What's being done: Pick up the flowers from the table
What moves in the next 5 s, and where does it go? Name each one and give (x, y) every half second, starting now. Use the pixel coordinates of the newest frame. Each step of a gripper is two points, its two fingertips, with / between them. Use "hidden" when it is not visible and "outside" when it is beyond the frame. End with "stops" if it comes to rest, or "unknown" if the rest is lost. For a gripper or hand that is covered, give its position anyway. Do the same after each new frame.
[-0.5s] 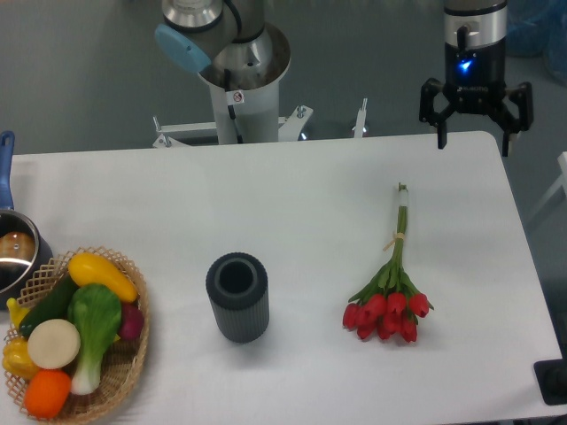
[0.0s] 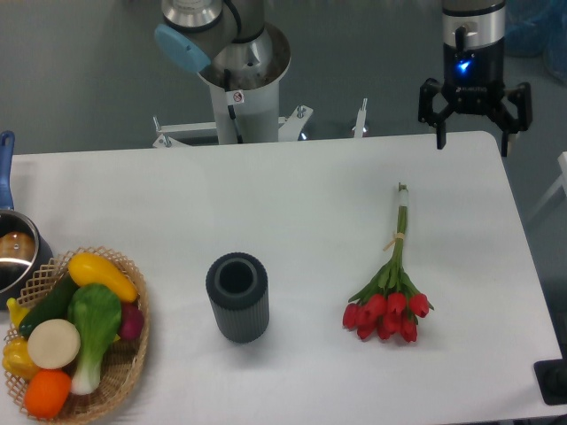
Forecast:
red tulip bouquet: (391, 283) (391, 283) (391, 283) (391, 283) (391, 283) (391, 283) (389, 285) (388, 287) (397, 293) (403, 302) (402, 304)
gripper: (503, 153)/(444, 147) (485, 167)/(428, 161) (451, 197)/(400, 187) (436, 224)/(391, 210) (426, 249)/(383, 232) (419, 257)/(378, 239) (408, 259)/(383, 248) (401, 257)/(395, 254) (414, 255)/(411, 254) (416, 268)/(413, 267) (408, 280)/(403, 278)

